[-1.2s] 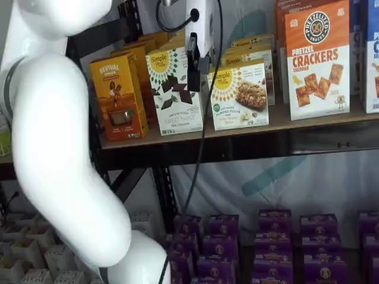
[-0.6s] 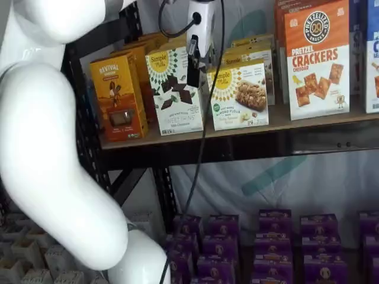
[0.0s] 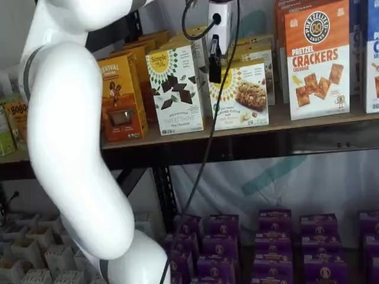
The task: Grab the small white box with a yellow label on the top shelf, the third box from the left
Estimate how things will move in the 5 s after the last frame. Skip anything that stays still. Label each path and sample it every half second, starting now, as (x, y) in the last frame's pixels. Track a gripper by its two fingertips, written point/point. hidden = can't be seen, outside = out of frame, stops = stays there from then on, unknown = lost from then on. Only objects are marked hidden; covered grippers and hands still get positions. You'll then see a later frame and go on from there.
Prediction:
white and yellow almond flour bar box: (239, 95) (239, 95) (239, 95) (239, 95) (239, 95) (238, 95) (237, 96) (234, 97) (224, 103) (217, 110) (213, 116)
gripper: (214, 81)/(221, 59) (223, 89)/(228, 70) (225, 96)/(230, 80) (226, 96)/(229, 84) (227, 95)/(230, 83) (227, 95)/(230, 86) (227, 95)/(229, 87) (224, 95)/(227, 88) (213, 98)/(216, 91) (205, 105)/(209, 99) (200, 111)/(204, 104)

